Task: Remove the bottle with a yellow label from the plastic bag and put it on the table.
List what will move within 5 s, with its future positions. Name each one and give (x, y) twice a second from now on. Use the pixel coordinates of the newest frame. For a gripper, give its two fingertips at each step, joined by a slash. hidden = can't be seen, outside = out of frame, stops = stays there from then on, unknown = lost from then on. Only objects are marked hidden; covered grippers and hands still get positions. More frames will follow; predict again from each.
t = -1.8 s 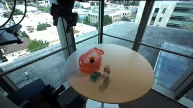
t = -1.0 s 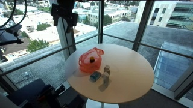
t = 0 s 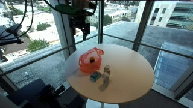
gripper: (84, 40)/(75, 36) (86, 42)/(77, 38) (93, 46)/(84, 42) (95, 51)/(87, 47) (94, 53)/(87, 49) (95, 57)/(88, 53) (95, 60)/(88, 56) (95, 60)/(88, 56) (95, 60)/(88, 56) (95, 58)/(89, 55) (96, 59)/(90, 55)

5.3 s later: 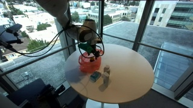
dark bottle with yellow cap and label: (92, 62) (92, 62) (93, 61) (95, 56) (97, 51) (103, 48) (110, 51) (112, 58) (113, 65) (112, 70) (111, 74)
gripper: (96, 59)/(89, 56) (95, 60)/(91, 57) (95, 58)/(92, 56) (96, 53)/(93, 51) (99, 48)/(96, 47) (105, 45)/(102, 43) (113, 48)/(109, 45) (118, 55)/(114, 52) (117, 63)/(113, 60) (115, 68)/(112, 64) (114, 71)/(110, 68)

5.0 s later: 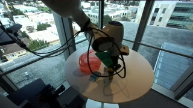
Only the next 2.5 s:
gripper: (114, 71)/(110, 68) (113, 73)/(109, 69) (113, 69)/(106, 63) (104, 63)/(97, 57) (96, 57)/(89, 52) (92, 50)/(84, 46)

